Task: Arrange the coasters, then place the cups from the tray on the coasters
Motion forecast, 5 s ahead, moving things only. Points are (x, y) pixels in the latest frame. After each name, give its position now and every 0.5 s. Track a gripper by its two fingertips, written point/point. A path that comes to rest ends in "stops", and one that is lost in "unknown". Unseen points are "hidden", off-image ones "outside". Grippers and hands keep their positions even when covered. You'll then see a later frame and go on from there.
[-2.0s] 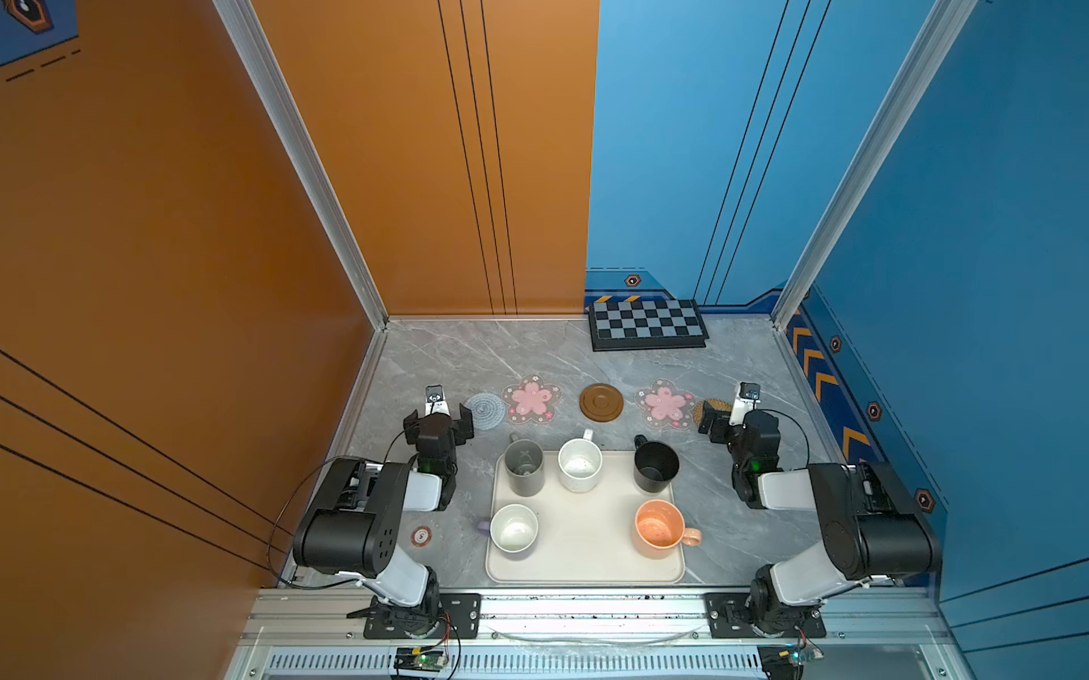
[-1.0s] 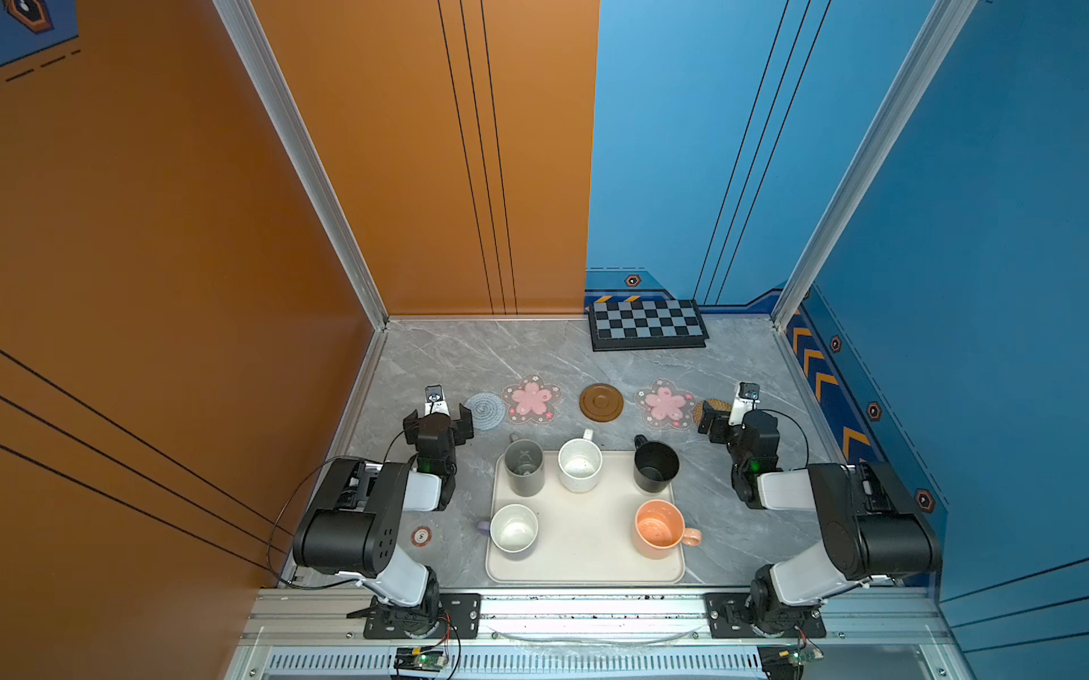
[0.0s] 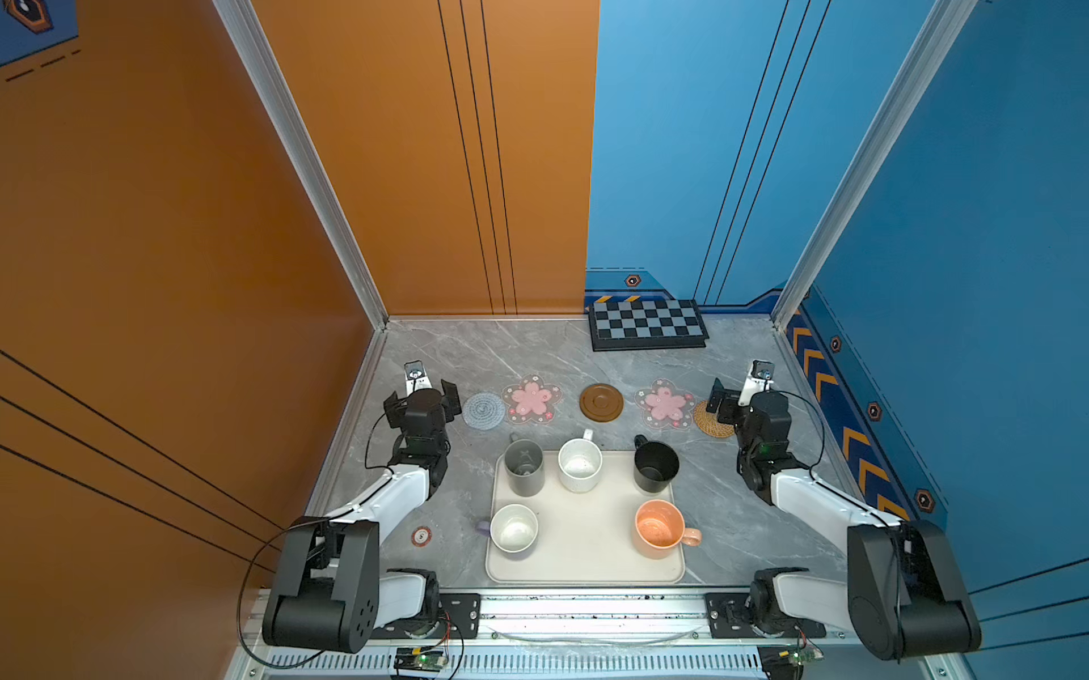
light blue round coaster: (485, 410) (485, 410) (485, 410) hidden hidden hidden hidden hidden (449, 389) stops
robot's left gripper: (398, 393)/(442, 383) (402, 369)/(447, 359) (430, 383)/(473, 374) (485, 408)/(526, 403) (482, 425)/(516, 417) (470, 430)/(503, 421) (460, 422)/(492, 412) (451, 410)/(479, 399) (435, 406)/(461, 392) (430, 395)/(454, 381) (423, 403)/(443, 388)
robot's right gripper: (717, 381)/(762, 388) (728, 364)/(778, 372) (717, 354)/(766, 359) (688, 360)/(733, 363) (681, 365)/(726, 367) (657, 376)/(701, 375) (644, 378)/(688, 374) (636, 382)/(680, 375) (627, 383)/(669, 374) (615, 386)/(657, 375) (610, 387)/(651, 375)

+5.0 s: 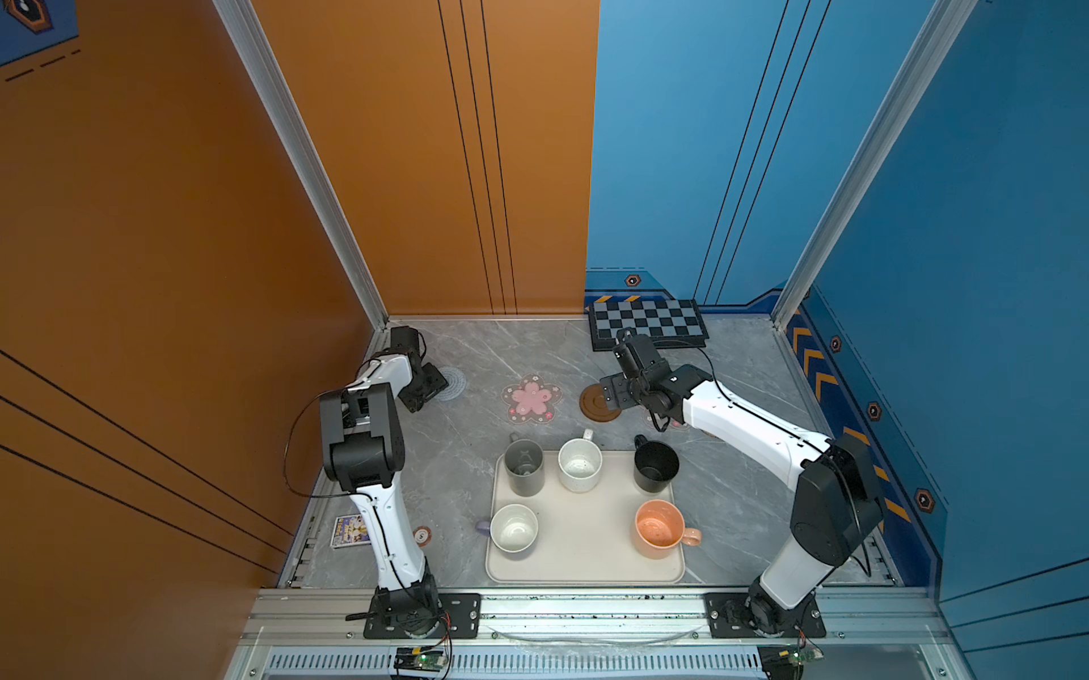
light blue round coaster: (447, 382) (461, 369) hidden (468, 352) (472, 352) (477, 351) (498, 346) (502, 345) (504, 345) (507, 345) (514, 348)
robot's left gripper: (423, 403)/(443, 388) (449, 382)/(467, 368) (473, 370)/(492, 358) (435, 343)/(458, 329) (445, 352)/(468, 339) (459, 349)/(480, 336) (484, 349)/(506, 337) (486, 354)/(504, 345) (509, 333)/(516, 331) (492, 342)/(496, 341) (508, 350)/(511, 349)
robot's right gripper: (610, 387)/(651, 375) (609, 390)/(650, 378) (617, 388)/(658, 377) (617, 387)/(658, 377) (618, 390)/(658, 379) (617, 391)/(657, 381) (624, 396)/(664, 386) (629, 394)/(669, 385) (630, 392)/(671, 384) (631, 392)/(672, 384) (632, 400)/(673, 393)

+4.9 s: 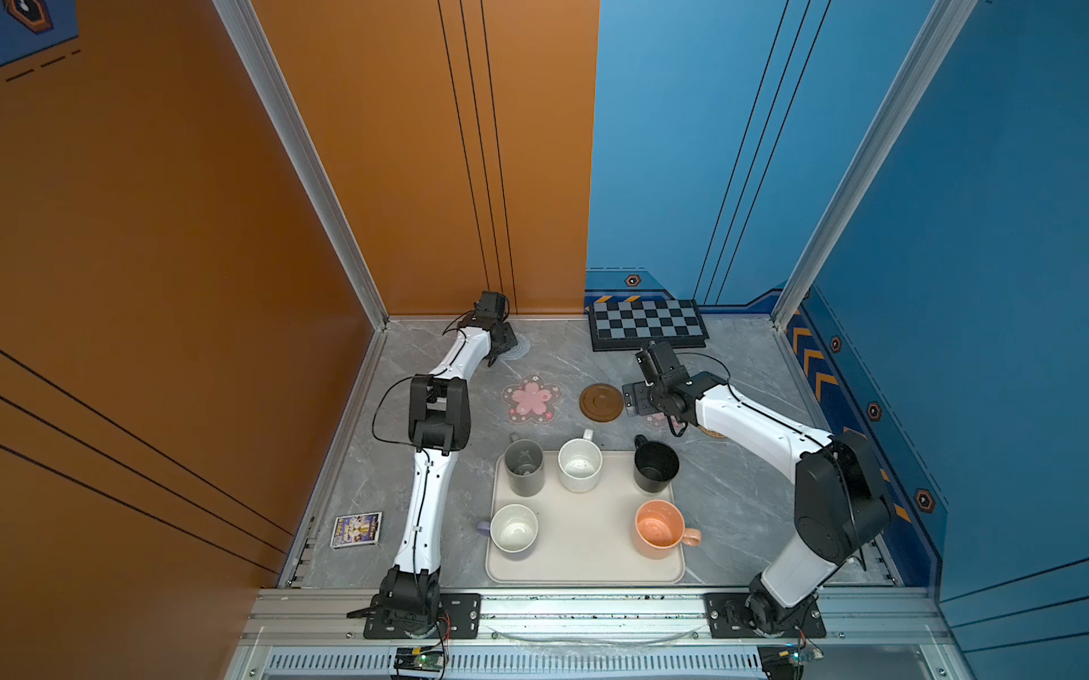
pink flower-shaped coaster: (531, 399) (531, 399) (531, 399) (531, 399) (531, 401) (531, 403) (531, 403) (531, 403) (512, 398) stops
robot's left gripper: (503, 346)/(506, 345) (514, 352)/(518, 351) (506, 340)/(521, 332) (520, 355)/(545, 349) (532, 370)/(564, 373) (536, 390)/(568, 395) (529, 400)/(560, 404) (526, 402)/(557, 406) (501, 407)/(529, 408) (499, 407)/(529, 408) (516, 370)/(544, 369)
robot's right gripper: (631, 397)/(672, 390) (637, 400)/(679, 393) (637, 399)/(679, 394) (642, 389)/(686, 386) (677, 384)/(724, 386) (685, 382)/(733, 386) (676, 388)/(722, 392) (673, 389)/(719, 394) (672, 389)/(717, 396) stops

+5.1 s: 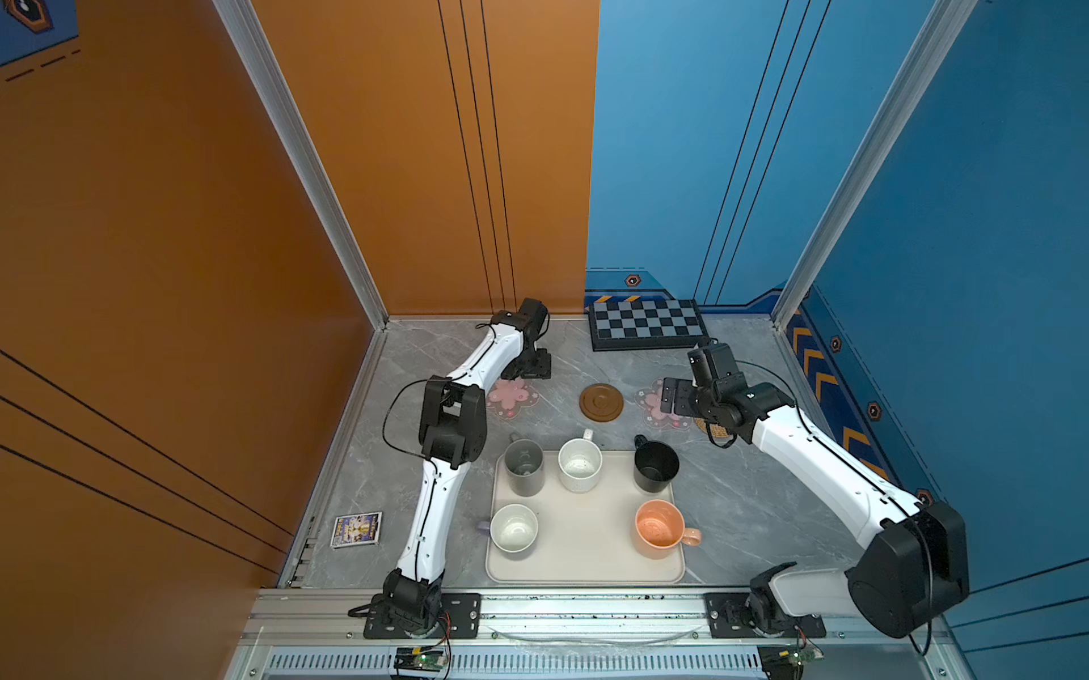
pink flower-shaped coaster: (509, 396) (509, 396) (500, 398) (481, 403) (470, 407) (468, 408) (468, 408) (468, 408) (467, 408) stops
robot's left gripper: (516, 377)/(544, 376) (510, 378)/(537, 379) (502, 385)/(529, 385) (470, 393)/(498, 389) (460, 388)/(489, 386) (468, 414)/(500, 416) (463, 424)/(494, 421) (467, 430)/(497, 425) (467, 432)/(497, 424) (454, 432)/(483, 423) (450, 427)/(477, 416)
robot's right gripper: (665, 393)/(709, 399) (660, 393)/(704, 398) (657, 394)/(701, 398) (648, 395)/(691, 398) stops

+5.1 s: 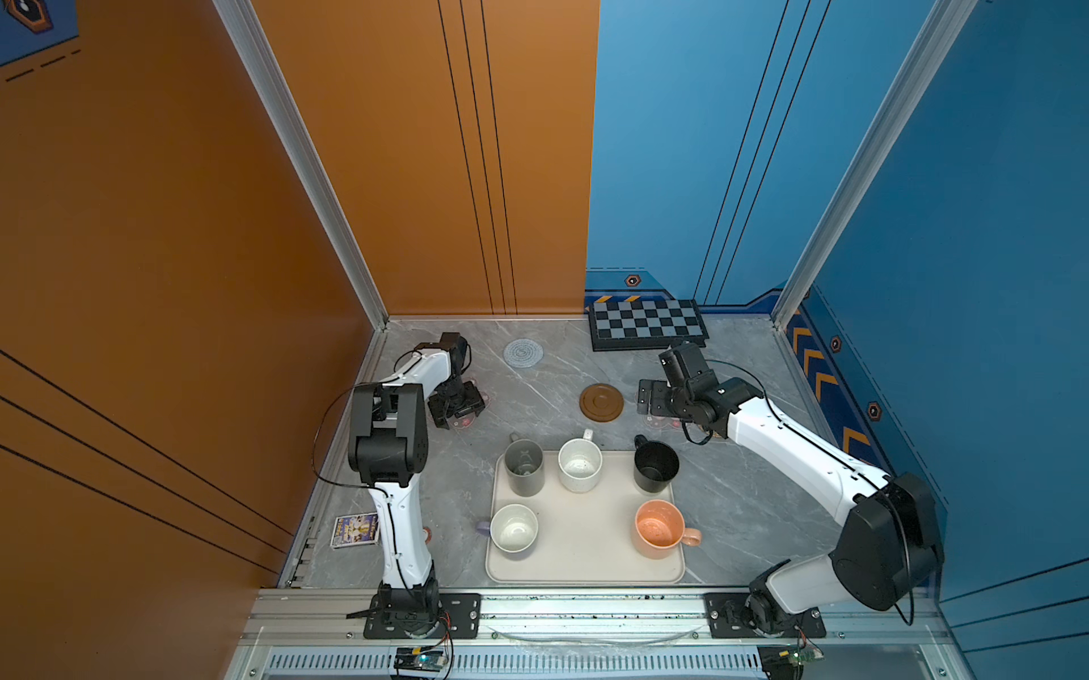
robot's left gripper: (449, 427)/(476, 415) (447, 422)/(472, 407) (440, 418)/(464, 402) (444, 415)/(470, 399) (457, 369)/(486, 362) (447, 375)/(476, 374) (442, 384)/(471, 385) (446, 385)/(474, 382) (448, 377)/(476, 374) (446, 385)/(474, 382) (440, 388)/(468, 384)
robot's right gripper: (641, 395)/(684, 399) (638, 397)/(681, 400) (637, 398)/(680, 401) (634, 399)/(677, 402) (632, 398)/(675, 400) (629, 401)/(671, 402) (627, 399)/(669, 401) stops

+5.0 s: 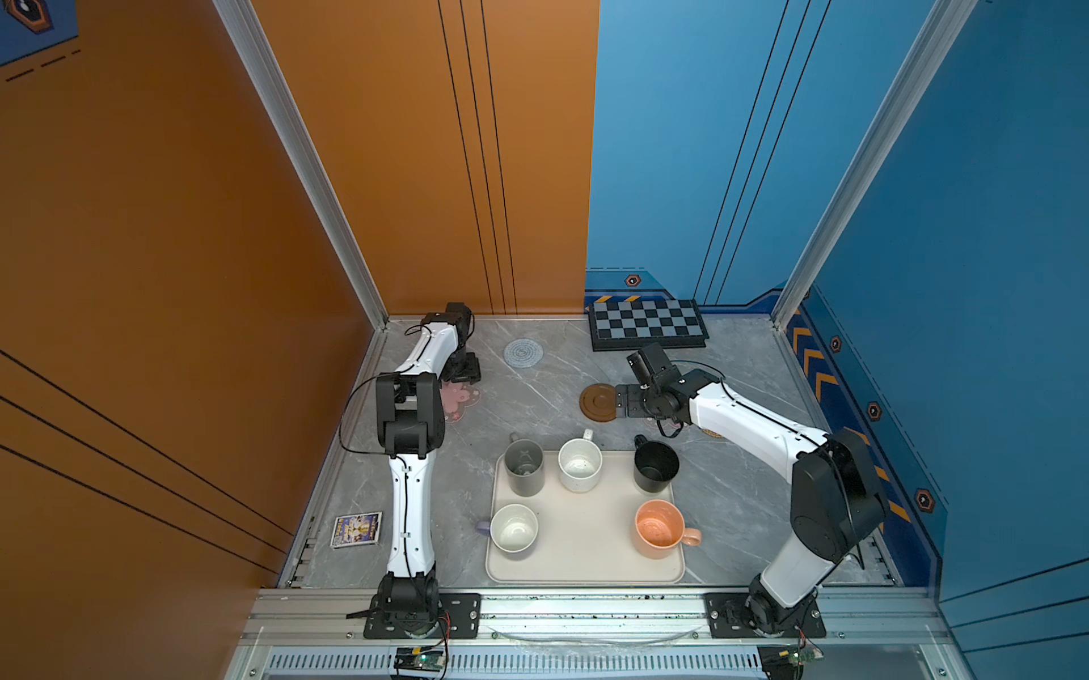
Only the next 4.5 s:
pink flower-shaped coaster: (451, 396) (440, 402) (435, 406) (434, 406) (433, 406) (429, 405) (421, 400) stops
robot's left gripper: (441, 387)/(470, 384) (424, 391)/(452, 387) (432, 394)/(464, 389) (441, 436)/(472, 426) (436, 435)/(466, 423) (427, 426)/(455, 414) (416, 421)/(442, 407) (414, 416)/(440, 401) (432, 384)/(464, 371) (450, 389)/(483, 380)

